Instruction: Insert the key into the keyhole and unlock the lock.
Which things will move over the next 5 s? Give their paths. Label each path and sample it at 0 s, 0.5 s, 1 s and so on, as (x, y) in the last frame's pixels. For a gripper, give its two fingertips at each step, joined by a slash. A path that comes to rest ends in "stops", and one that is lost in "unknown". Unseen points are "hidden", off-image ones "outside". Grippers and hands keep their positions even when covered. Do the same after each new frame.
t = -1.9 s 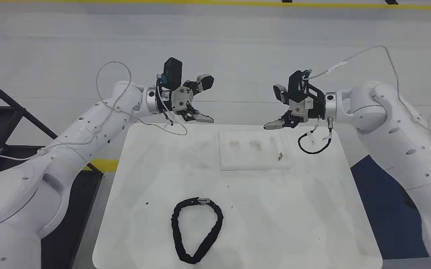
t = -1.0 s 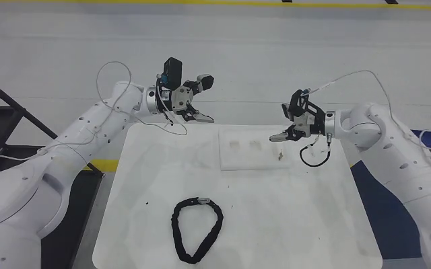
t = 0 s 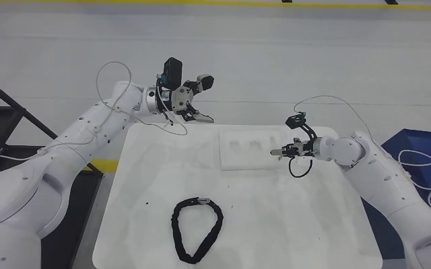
small metal key: (280, 157) (280, 157) (280, 157) (280, 157) hidden hidden hidden hidden (277, 141) (278, 138) (280, 135)
robot's right gripper: (270, 153)/(292, 145) (263, 153)/(287, 151) (261, 153)/(285, 153) (262, 157)/(288, 157) (264, 157)/(283, 155) (272, 158)/(280, 157) (278, 156)/(278, 156) (276, 145)/(277, 145) (274, 139)/(275, 139) (279, 138)/(280, 138) (282, 133)/(283, 133)

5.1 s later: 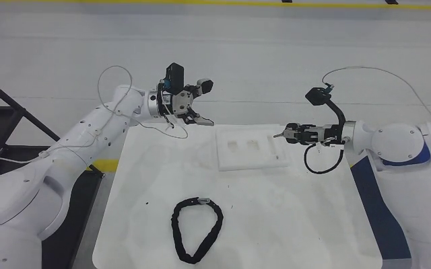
small metal key: (280, 135) (280, 135) (280, 135) (280, 135) (280, 135) (280, 135) (280, 135) (280, 135) (280, 135) (280, 143) (280, 153)
black chain lock: (197, 229) (197, 229) (197, 229) (197, 229) (197, 229) (197, 229) (197, 229) (197, 229) (198, 229) (210, 219) (225, 207)
robot's left gripper: (212, 82)/(214, 126) (198, 121)/(199, 160) (200, 151)/(195, 192) (200, 163)/(189, 203) (201, 166)/(192, 206) (204, 178)/(196, 217) (204, 180)/(196, 218) (205, 192)/(201, 210) (205, 200)/(204, 202) (209, 192)/(209, 193) (227, 178)/(226, 179)
robot's right gripper: (282, 133)/(283, 133) (282, 133)/(283, 133) (282, 133)/(283, 133) (282, 133)/(283, 133) (282, 133)/(283, 133) (282, 133)/(283, 133) (282, 133)/(283, 133) (282, 133)/(283, 133) (282, 133)/(283, 133) (282, 133)/(283, 133) (271, 158)/(271, 158)

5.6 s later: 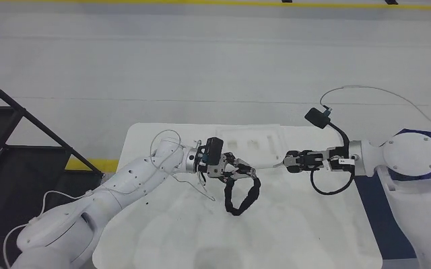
small metal key: (280, 164) (281, 163) (282, 162) (287, 163) (288, 165) (289, 168) (289, 168) (288, 167) (288, 167) (287, 166) (284, 165)
black chain lock: (242, 192) (253, 178) (255, 182) (264, 180) (265, 181) (266, 181) (266, 181) (267, 181) (267, 180) (266, 180) (260, 179)
robot's left gripper: (252, 172)/(252, 173) (261, 166)/(261, 167) (263, 165)/(263, 167) (276, 166)/(276, 168) (277, 165)/(277, 166) (281, 167)/(281, 168) (280, 168)/(280, 169) (280, 168)/(281, 170) (281, 168)/(281, 170) (282, 168)/(282, 169) (276, 165)/(277, 166)
robot's right gripper: (282, 162)/(283, 162) (284, 160)/(285, 160) (286, 155)/(287, 155) (292, 161)/(293, 161) (293, 167)/(294, 167) (291, 167)/(291, 168) (291, 164)/(292, 164) (291, 165)/(292, 165) (291, 165)/(291, 165) (288, 166)/(289, 166) (272, 160)/(298, 161)

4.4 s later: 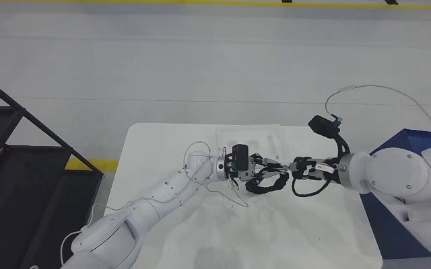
small metal key: (288, 167) (285, 165) (282, 163) (280, 164) (278, 165) (276, 167) (275, 168) (273, 167) (272, 167) stops
black chain lock: (267, 180) (261, 179) (255, 178) (251, 180) (247, 182) (247, 182) (246, 183) (247, 183) (251, 186) (254, 186) (255, 184)
robot's left gripper: (282, 167)/(282, 169) (279, 166)/(279, 168) (269, 163)/(269, 164) (267, 161)/(267, 163) (264, 165)/(264, 166) (264, 168)/(264, 169) (263, 168)/(262, 169) (263, 168)/(262, 169) (264, 169)/(264, 170) (265, 170)/(265, 172) (262, 166)/(262, 168)
robot's right gripper: (289, 166)/(289, 166) (275, 160)/(296, 164) (277, 184)/(304, 160) (278, 188)/(302, 162) (278, 192)/(291, 147) (271, 185)/(279, 155) (272, 176)/(277, 159) (271, 167)/(271, 167) (267, 168)/(268, 167) (266, 169)/(266, 169) (270, 177)/(282, 156)

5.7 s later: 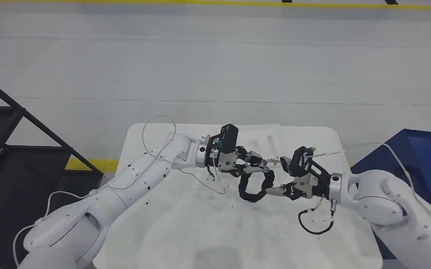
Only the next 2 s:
small metal key: (273, 161) (273, 158) (257, 179) (244, 195) (256, 209)
black chain lock: (257, 182) (259, 183) (257, 191) (250, 200) (251, 205)
robot's left gripper: (265, 165)/(265, 166) (266, 163)/(266, 164) (247, 180)/(246, 181) (233, 193)/(233, 194) (237, 182)/(232, 208)
robot's right gripper: (266, 195)/(279, 162) (266, 177)/(266, 176) (279, 186)/(280, 185) (270, 195)/(282, 171) (273, 190)/(287, 155)

